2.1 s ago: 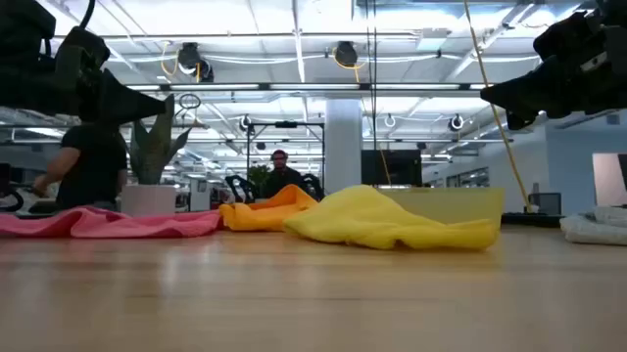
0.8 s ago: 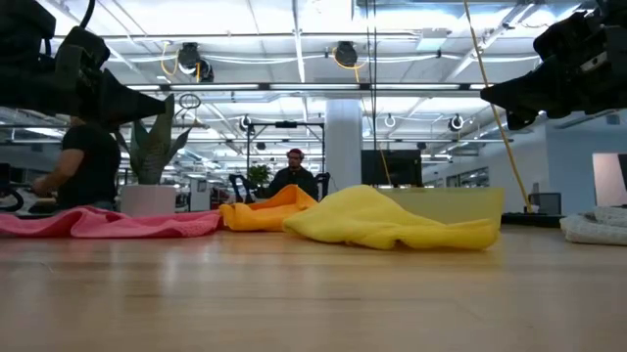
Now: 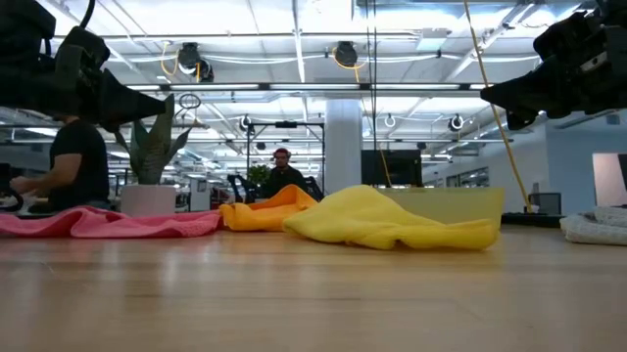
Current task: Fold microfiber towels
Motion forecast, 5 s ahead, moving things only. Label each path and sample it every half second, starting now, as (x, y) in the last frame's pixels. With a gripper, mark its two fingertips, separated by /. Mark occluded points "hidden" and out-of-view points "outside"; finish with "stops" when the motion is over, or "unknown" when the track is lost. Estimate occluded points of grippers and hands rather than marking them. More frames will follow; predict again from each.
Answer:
yellow microfiber towel: (382, 221) (382, 221) (382, 221) (382, 221) (382, 221) (382, 221) (378, 187) (445, 169) (510, 177) (410, 134) (366, 174)
robot's left gripper: (167, 112)/(166, 110) (167, 112)/(166, 110) (167, 112)/(166, 111) (167, 113)/(166, 111) (167, 113)/(166, 111) (167, 113)/(166, 111) (167, 113)/(166, 111) (169, 97)/(168, 95) (164, 51)/(164, 46) (170, 48)/(168, 43) outside
robot's right gripper: (483, 126)/(483, 126) (498, 69)/(498, 69) (470, 122)/(470, 122) (463, 152)/(454, 151) (458, 178)/(430, 175) (454, 279)/(432, 263) (422, 191)/(422, 191) outside outside outside outside

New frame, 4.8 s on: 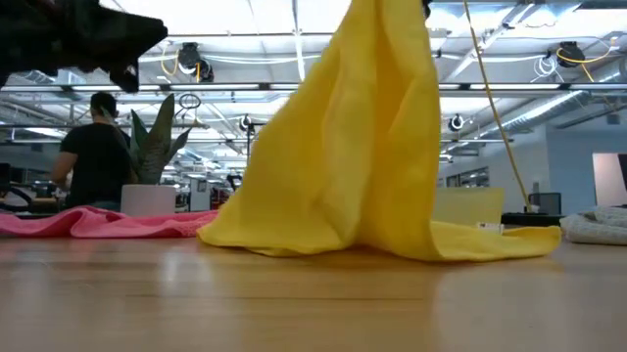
yellow microfiber towel: (358, 166) (379, 186) (389, 199) (391, 203) (404, 194) (414, 124) (377, 149) (345, 184) (337, 193) (329, 202) (328, 169)
robot's left gripper: (169, 29)/(165, 24) outside (338, 133)/(336, 139) (385, 244)/(382, 274) (373, 205)/(374, 206) outside outside (247, 39)/(247, 39) (229, 104)/(229, 104) (192, 124)/(192, 125) (180, 99)/(180, 99)
robot's right gripper: outside (379, 43)/(379, 43) (407, 99)/(407, 99) (410, 103)/(410, 103) (430, 99)/(430, 99) outside outside (416, 74)/(416, 74) (425, 113)/(425, 113) (430, 164)/(430, 164) (444, 145)/(444, 145)

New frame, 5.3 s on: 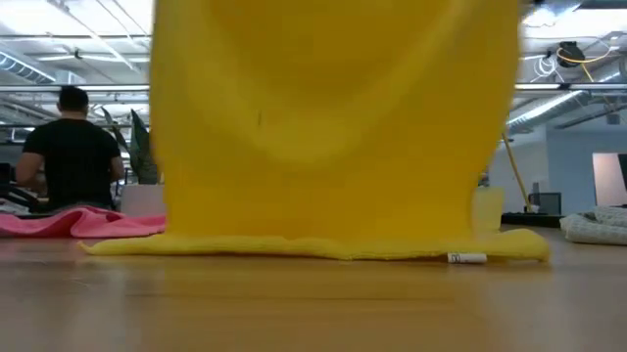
yellow microfiber towel: (331, 132) (333, 144) (332, 165) (331, 186) (359, 178) (378, 165) (342, 188) (344, 191) (351, 192) (343, 198) (333, 204)
robot's left gripper: outside outside (226, 57)/(226, 57) (229, 66)/(229, 66) outside outside (235, 78)/(235, 78) (219, 109)/(219, 109) (201, 136)/(201, 137) (159, 106)/(159, 106) (181, 93)/(181, 93)
robot's right gripper: outside outside (421, 55)/(421, 55) (423, 88)/(423, 88) outside outside (427, 80)/(427, 80) (439, 132)/(439, 132) (481, 146)/(481, 146) (510, 196)/(510, 196) (455, 138)/(455, 138)

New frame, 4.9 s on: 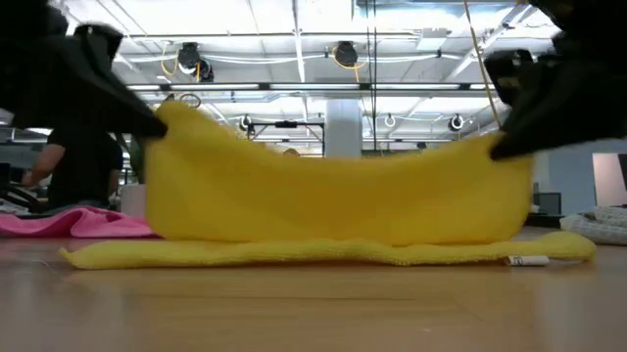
yellow microfiber towel: (335, 205) (325, 198) (331, 225) (329, 224) (323, 238) (317, 240) (314, 241) (299, 243) (284, 244) (290, 247) (294, 246)
robot's left gripper: (169, 123)/(169, 123) (205, 94)/(205, 94) (155, 181)/(155, 181) (122, 167)/(122, 167) (108, 241)/(104, 243) (106, 185)/(68, 197) (170, 208)/(166, 211) (121, 266)/(120, 267) (128, 186)/(126, 186) (65, 278)/(64, 279) (186, 191)/(185, 192)
robot's right gripper: (478, 169)/(478, 169) (439, 130)/(439, 130) (497, 215)/(497, 215) (511, 203)/(511, 203) (529, 273)/(526, 271) (625, 183)/(556, 186) (484, 216)/(482, 216) (535, 286)/(535, 286) (493, 204)/(493, 204) (527, 286)/(527, 286) (464, 190)/(464, 190)

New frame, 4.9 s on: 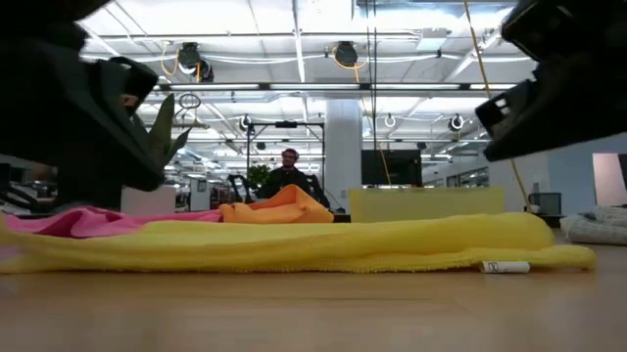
yellow microfiber towel: (294, 246) (294, 246) (359, 241) (361, 240) (345, 243) (345, 244) (356, 250) (368, 264) (369, 263) (370, 263) (359, 256)
robot's left gripper: (164, 182)/(164, 182) (179, 231)/(178, 231) (228, 158)/(227, 158) (250, 211)/(250, 212) (223, 210)/(222, 210) (267, 174)/(267, 174) (223, 264)/(223, 264) (291, 119)/(290, 118) (237, 232)/(237, 232) (243, 225)/(243, 226) (244, 142)/(235, 151)
robot's right gripper: (478, 177)/(478, 177) (467, 261)/(467, 261) (452, 207)/(452, 206) (458, 255)/(458, 255) (445, 244)/(445, 244) (430, 211)/(430, 211) (446, 230)/(446, 230) (475, 190)/(475, 190) (495, 213)/(453, 206) (495, 341)/(451, 308) (474, 300)/(470, 297)

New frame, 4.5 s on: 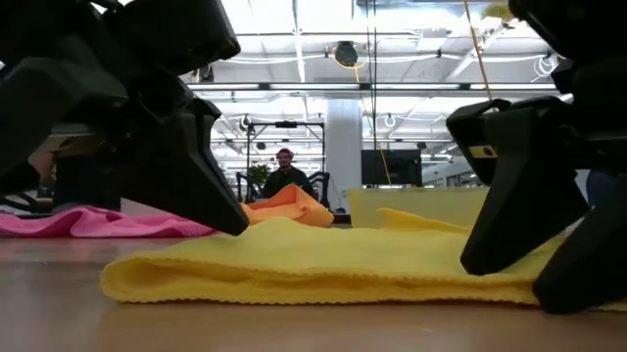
yellow microfiber towel: (370, 263) (359, 256) (348, 249) (364, 188) (379, 144) (388, 172) (397, 199) (403, 196) (457, 159) (408, 174) (457, 173)
robot's left gripper: (243, 225)/(243, 226) (244, 142)/(235, 151) (219, 238)/(136, 313) (182, 293)/(179, 295) outside (242, 89)/(242, 89) (274, 157)/(274, 158) (276, 102)/(276, 102) outside (276, 24)/(277, 24) outside
robot's right gripper: (495, 341)/(451, 308) (474, 300)/(470, 297) (443, 261)/(443, 261) (451, 265)/(450, 265) outside (440, 121)/(439, 121) (409, 205)/(409, 205) (426, 156)/(425, 156) outside (419, 42)/(419, 42) outside

